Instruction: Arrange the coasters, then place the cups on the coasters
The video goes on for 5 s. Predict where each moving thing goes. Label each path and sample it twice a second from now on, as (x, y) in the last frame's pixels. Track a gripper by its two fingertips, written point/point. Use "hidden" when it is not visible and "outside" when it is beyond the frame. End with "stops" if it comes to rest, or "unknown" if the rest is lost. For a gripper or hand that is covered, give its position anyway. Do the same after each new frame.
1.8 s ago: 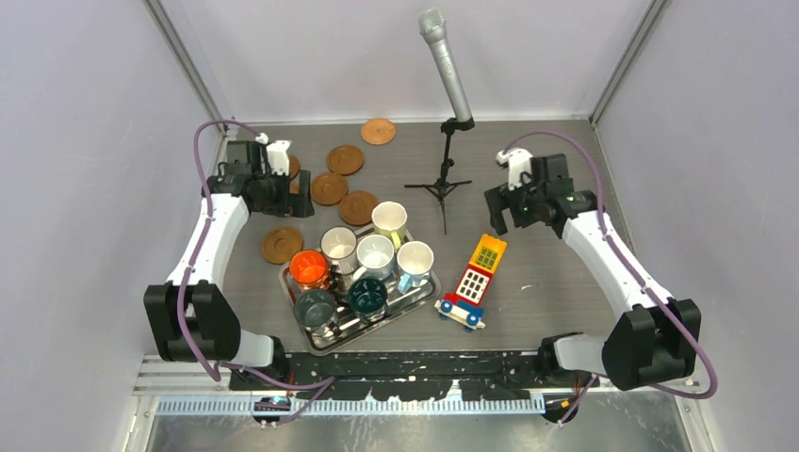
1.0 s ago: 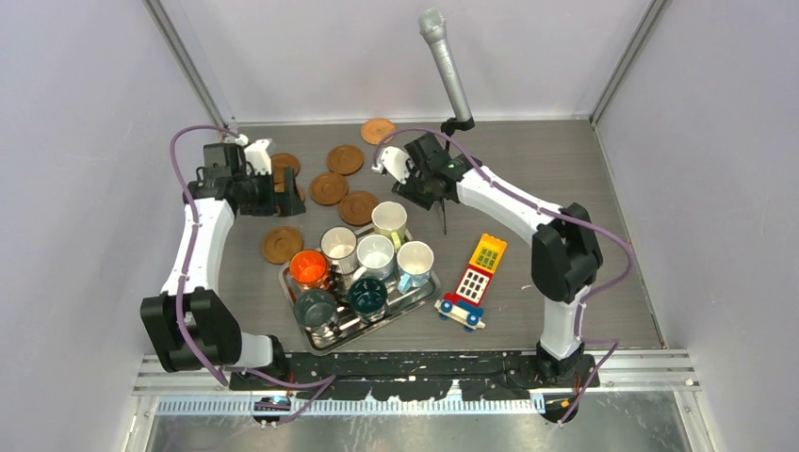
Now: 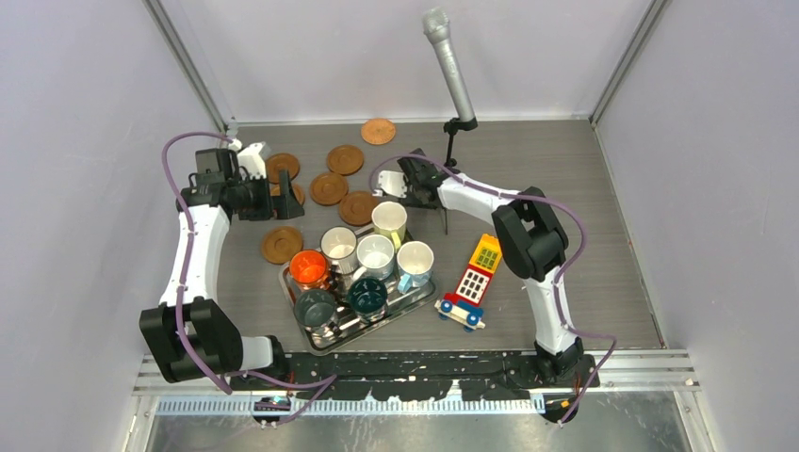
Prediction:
silver microphone on black tripod: (452, 111) (495, 110) (537, 109) (572, 124) (591, 145) (602, 164) (613, 183) stops
robot's left gripper: (271, 212)/(303, 211) (271, 213)/(303, 211) (273, 218)/(304, 216) (274, 219)/(305, 217) (274, 219)/(305, 217) (273, 219)/(304, 218) (273, 222)/(304, 221) (264, 213)/(297, 214) (263, 189)/(294, 189) (287, 173)/(315, 175) (287, 190)/(315, 193)
robot's right gripper: (431, 198)/(433, 184) (464, 194)/(466, 180) (503, 193)/(506, 180) (530, 205)/(534, 192) (539, 222)/(544, 210) (552, 249)/(558, 236) (546, 258)/(559, 238) (513, 221)/(537, 200) (491, 196)/(516, 179) (445, 172)/(469, 161) (384, 182)/(404, 169)

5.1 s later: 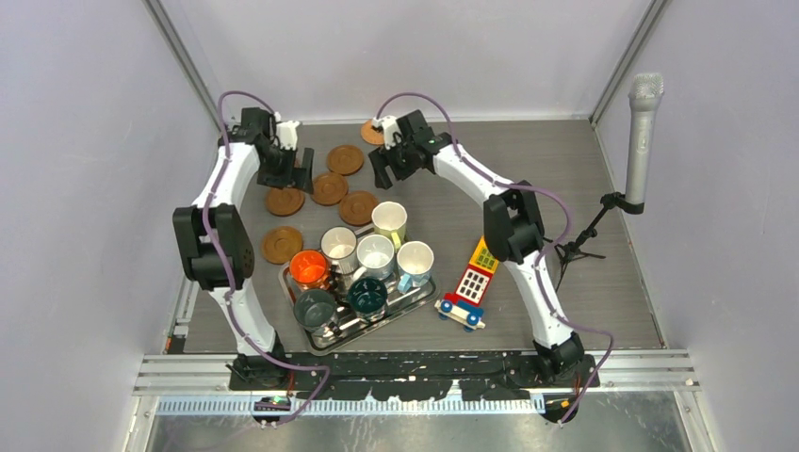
brown wooden coaster: (358, 207) (358, 207) (382, 191) (461, 174) (504, 184) (507, 185) stops
brown wooden coaster: (328, 189) (328, 189) (328, 189) (328, 189) (328, 189) (328, 189) (347, 190) (386, 192) (402, 192) (404, 192) (419, 191)
robot's left gripper: (283, 187)/(312, 191) (269, 188)/(299, 189) (265, 186)/(295, 187) (268, 182)/(297, 182) (290, 177)/(317, 181) (303, 184)/(323, 189) (331, 186)/(340, 188) (387, 180)/(395, 181) (328, 163)/(351, 161) (306, 170)/(331, 166) (305, 167)/(330, 164)
robot's right gripper: (376, 186)/(395, 173) (364, 202)/(378, 187) (387, 188)/(399, 177) (471, 173)/(486, 166) (513, 184)/(528, 176) (503, 179)/(521, 171) (481, 170)/(500, 163) (468, 172)/(486, 166) (414, 181)/(432, 171) (404, 192)/(422, 180) (425, 190)/(438, 183)

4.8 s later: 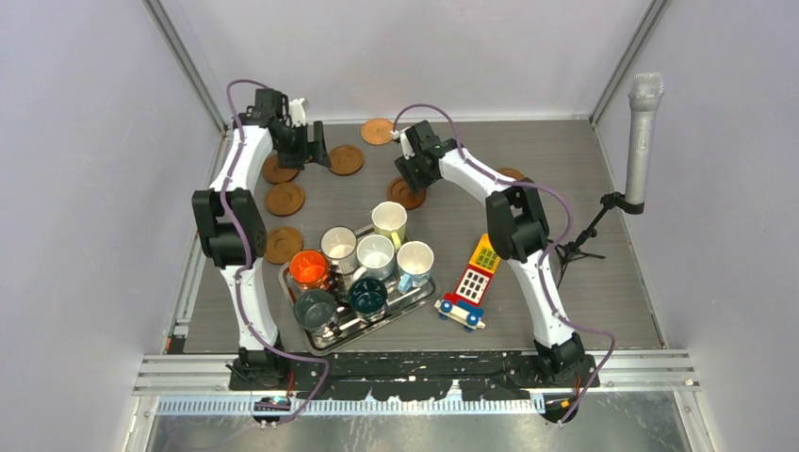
brown wooden coaster: (508, 184) (518, 183) (528, 182) (539, 179) stops
brown wooden coaster: (407, 192) (443, 190) (478, 187) (503, 186) (503, 185) (497, 179) stops
brown wooden coaster: (345, 160) (345, 160) (345, 160) (345, 160) (345, 160) (345, 160) (345, 160) (352, 160) (395, 173) (419, 181) (425, 184)
robot's left gripper: (305, 168)/(330, 164) (303, 167)/(329, 164) (302, 163)/(328, 160) (302, 165)/(328, 162) (301, 161)/(328, 160) (304, 159)/(330, 158) (309, 157)/(334, 157) (334, 163)/(351, 166) (379, 171)/(391, 176) (403, 180)/(417, 186) (363, 149)/(387, 155)
robot's right gripper: (414, 190)/(428, 182) (457, 189)/(470, 185) (491, 187)/(504, 185) (511, 185)/(524, 184) (509, 182)/(522, 180) (502, 176)/(515, 174) (491, 167)/(510, 164) (477, 156)/(497, 153) (472, 156)/(493, 153) (442, 170)/(462, 165) (427, 182)/(447, 175)

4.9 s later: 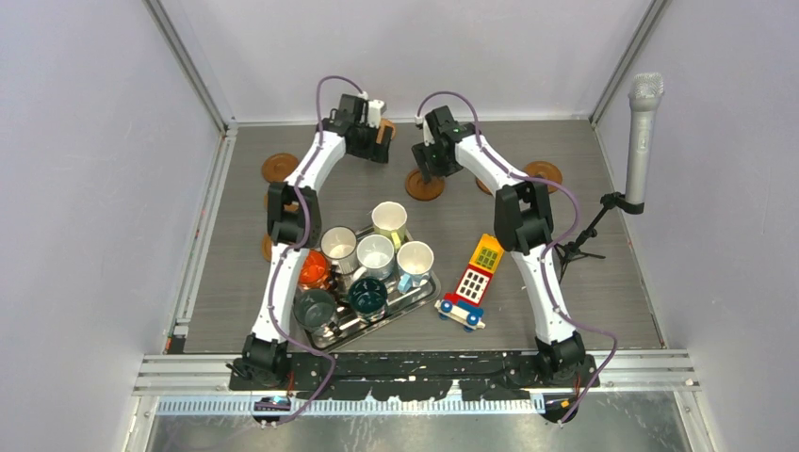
brown wooden coaster: (424, 184) (429, 184) (433, 184) (442, 183) stops
light orange wooden coaster: (378, 131) (378, 131) (378, 131) (376, 147) (381, 167) (391, 178) stops
robot's left gripper: (367, 154)/(390, 161) (355, 122)/(381, 130) (351, 125)/(376, 133) (356, 140)/(376, 149) (367, 168)/(381, 176) (380, 177)/(390, 184) (379, 182)/(388, 188) (367, 168)/(383, 177) (282, 165)/(305, 166) (249, 166)/(273, 164) (263, 166)/(281, 165)
robot's right gripper: (426, 181)/(445, 174) (435, 181)/(452, 174) (443, 183)/(459, 176) (447, 182)/(462, 176) (455, 182)/(469, 177) (451, 179)/(464, 175) (449, 177)/(462, 173) (446, 178)/(461, 173) (438, 158)/(460, 152) (439, 160)/(460, 154) (441, 169)/(463, 163)

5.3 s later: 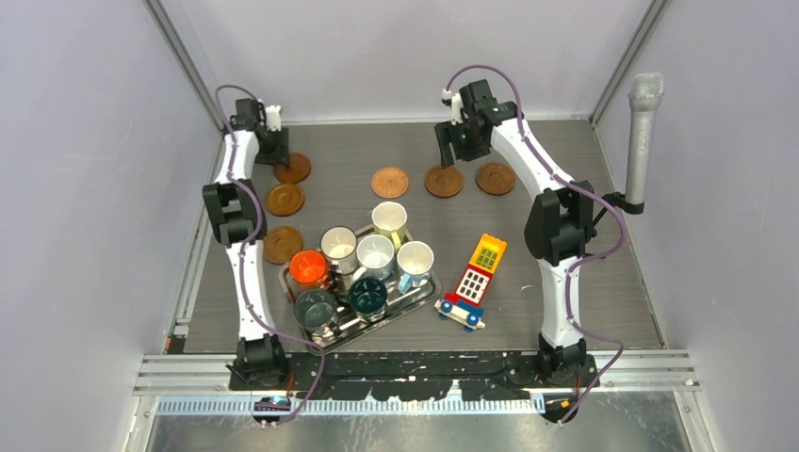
brown wooden coaster: (292, 167) (320, 181) (330, 187) stops
brown wooden coaster: (282, 245) (282, 245) (282, 245) (282, 245) (282, 245) (282, 245) (282, 245) (282, 245) (281, 244) (273, 240) (260, 231)
robot's left gripper: (278, 164)/(291, 164) (315, 174)/(325, 178) (314, 180)/(329, 187) (267, 180)/(288, 184) (266, 188)/(284, 193) (266, 182)/(281, 186) (254, 183)/(278, 187) (256, 229)/(281, 234) (250, 236)/(270, 241) (240, 228)/(263, 232) (243, 234)/(260, 237)

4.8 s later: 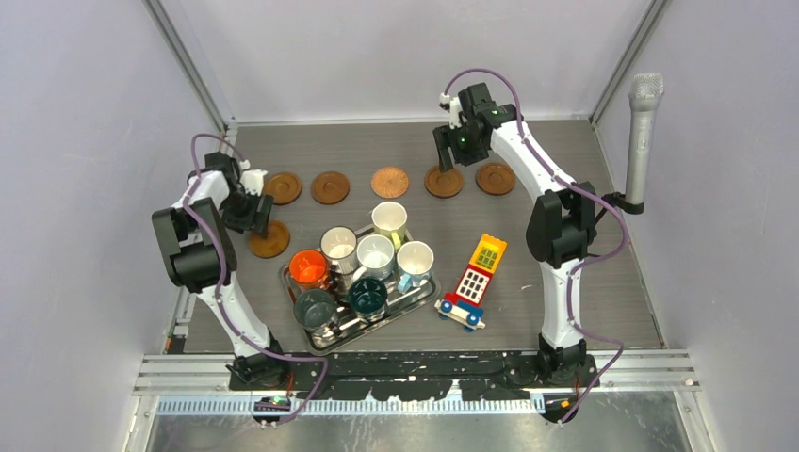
brown wooden coaster: (268, 238) (250, 222) (242, 207) (238, 196) (238, 196) (238, 196) hidden hidden hidden hidden hidden
metal tray: (360, 288) (360, 288) (360, 288) (360, 288) (360, 288) (360, 288) (359, 286) (357, 275) (358, 268) stops
orange cup: (308, 270) (308, 270) (308, 270) (308, 270) (308, 270) (308, 270) (308, 268) (309, 252) (311, 242) stops
cream cup with dark rim: (338, 247) (338, 247) (338, 247) (338, 247) (338, 247) (338, 247) (338, 246) (342, 235) (344, 229) stops
dark green cup: (367, 297) (367, 297) (367, 297) (367, 297) (367, 297) (367, 297) (366, 296) (359, 288) (356, 283) stops
dark grey cup: (316, 311) (316, 311) (316, 311) (316, 311) (316, 311) (316, 311) (315, 309) (308, 292) (306, 282) stops
robot's left gripper: (243, 232)/(266, 236) (230, 221)/(244, 223) (221, 193)/(234, 195) (223, 185)/(250, 188) (263, 262)/(283, 265) (274, 276)/(287, 278) (280, 271)/(283, 271) (285, 249)/(288, 250) (290, 237)/(293, 239) stops
robot's right gripper: (441, 171)/(463, 164) (441, 172)/(463, 165) (442, 172)/(464, 166) (439, 178)/(459, 171) (435, 210)/(447, 207) (430, 224)/(439, 222) (435, 222)/(444, 220) (437, 227)/(447, 225) (426, 240)/(436, 240) (414, 239)/(422, 240) (416, 246)/(418, 247)

